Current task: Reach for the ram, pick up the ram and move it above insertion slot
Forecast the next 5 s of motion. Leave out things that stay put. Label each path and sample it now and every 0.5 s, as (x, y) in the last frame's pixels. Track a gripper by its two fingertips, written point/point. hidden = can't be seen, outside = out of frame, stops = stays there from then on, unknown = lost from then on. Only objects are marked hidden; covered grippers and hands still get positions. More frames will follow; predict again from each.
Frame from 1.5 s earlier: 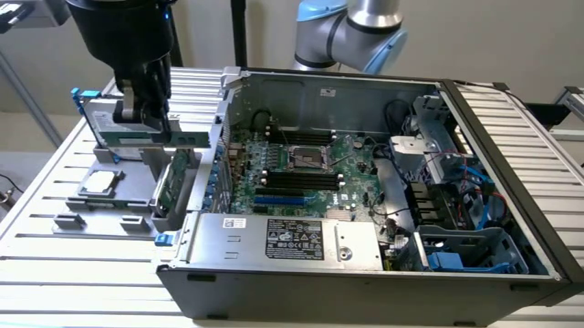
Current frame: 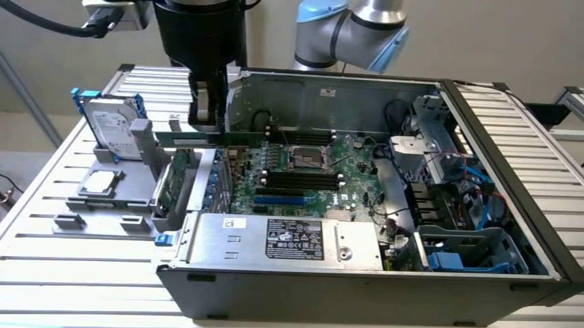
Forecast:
green RAM stick: (208, 138) (225, 137) (242, 136) (259, 135) (276, 134) (286, 127) (294, 121) (302, 116) (305, 114) (308, 112) (311, 111)
gripper: (219, 137)/(219, 139) (237, 137)/(237, 139) (255, 137)/(255, 139) (273, 136)/(273, 138) (285, 131)/(286, 133) (294, 125)/(295, 127) (303, 119)/(303, 120) (310, 113)/(311, 114) (317, 109)/(317, 111) (321, 108)/(321, 109) (322, 107)/(322, 108)

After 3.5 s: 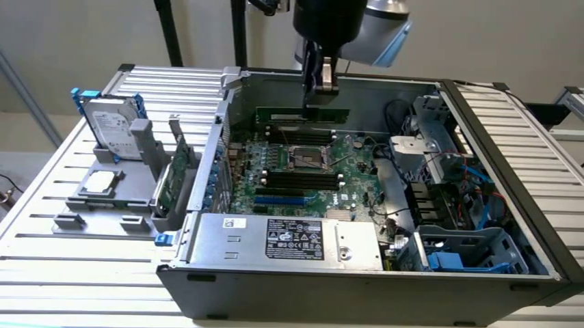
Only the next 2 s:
green RAM stick: (302, 116) (305, 114) (308, 112) (311, 111) (314, 109)
gripper: (310, 113)/(311, 114) (317, 109)/(317, 111) (321, 108)/(321, 109) stops

